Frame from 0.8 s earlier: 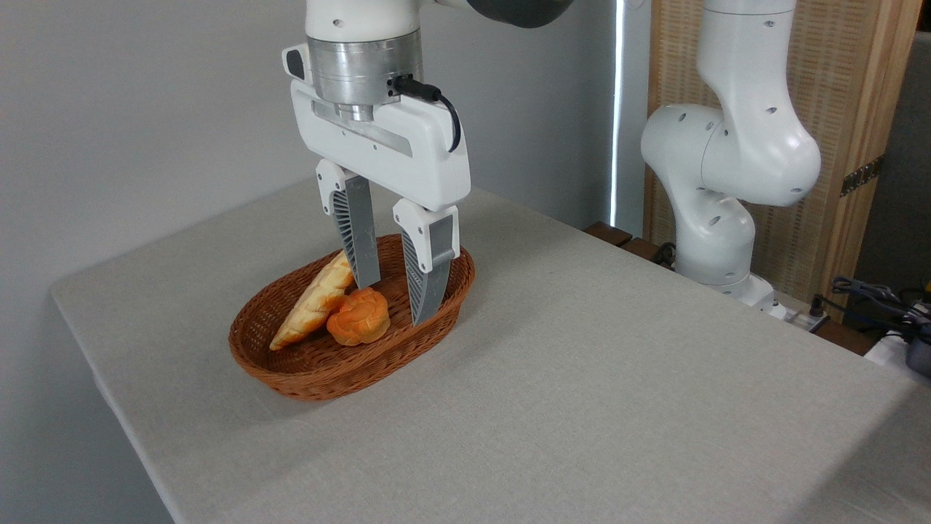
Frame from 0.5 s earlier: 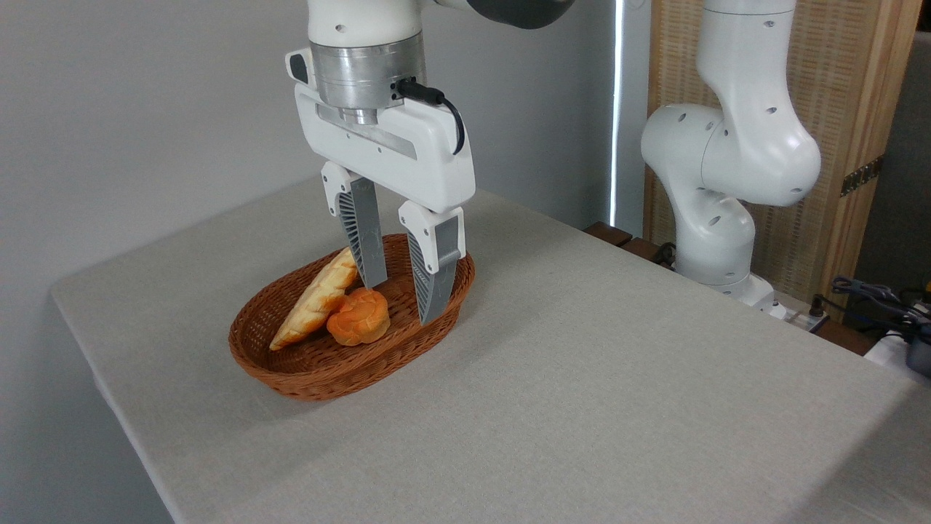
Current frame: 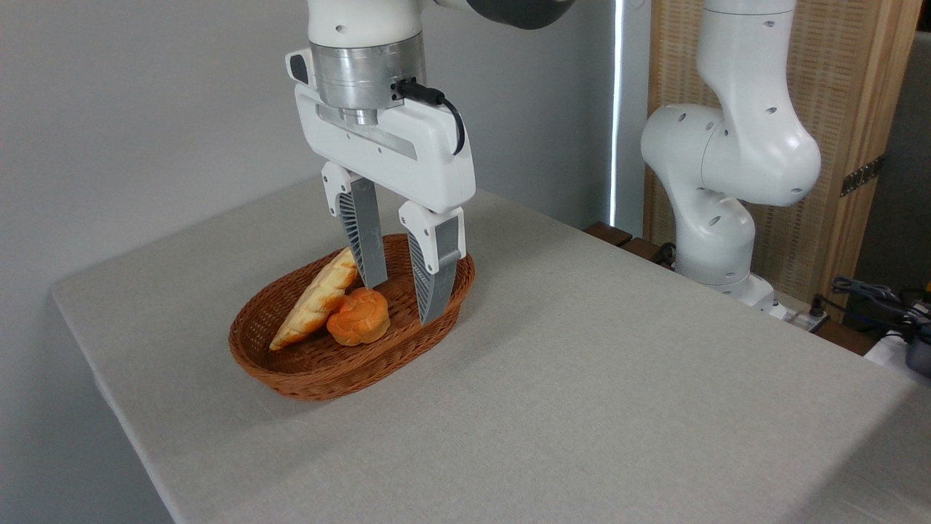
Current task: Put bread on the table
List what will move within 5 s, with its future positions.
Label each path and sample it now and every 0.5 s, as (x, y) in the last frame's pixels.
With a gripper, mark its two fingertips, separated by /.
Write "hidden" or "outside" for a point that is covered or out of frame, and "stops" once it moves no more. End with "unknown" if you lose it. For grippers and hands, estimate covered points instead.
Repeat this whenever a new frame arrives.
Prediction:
long pale bread loaf: (317, 300) (317, 300) (317, 300) (317, 300) (317, 300) (317, 300) (317, 303) (316, 299) (332, 291) (380, 306) (438, 356)
robot gripper: (374, 287)/(428, 323) (360, 278)/(408, 315) (346, 270)/(387, 307) (332, 261)/(358, 295) (329, 263)/(342, 293) (337, 271)/(343, 303) (342, 278)/(341, 309) (339, 273)/(338, 298) (352, 262)/(356, 284) (397, 275)/(412, 293) (447, 327)/(466, 345)

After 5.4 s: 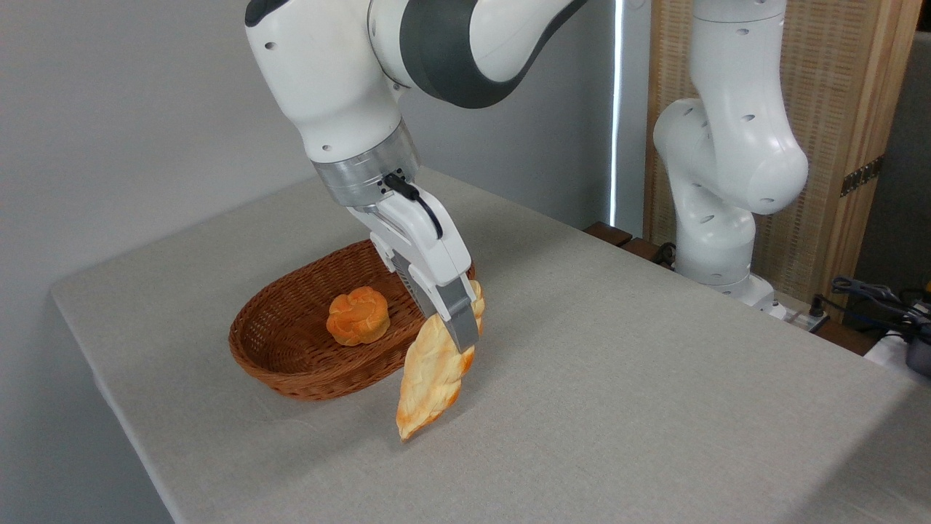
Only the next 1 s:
long pale bread loaf: (439, 361) (476, 380) (471, 377)
robot gripper: (448, 333)/(467, 351) (428, 316)/(468, 352) (365, 259)/(412, 295)

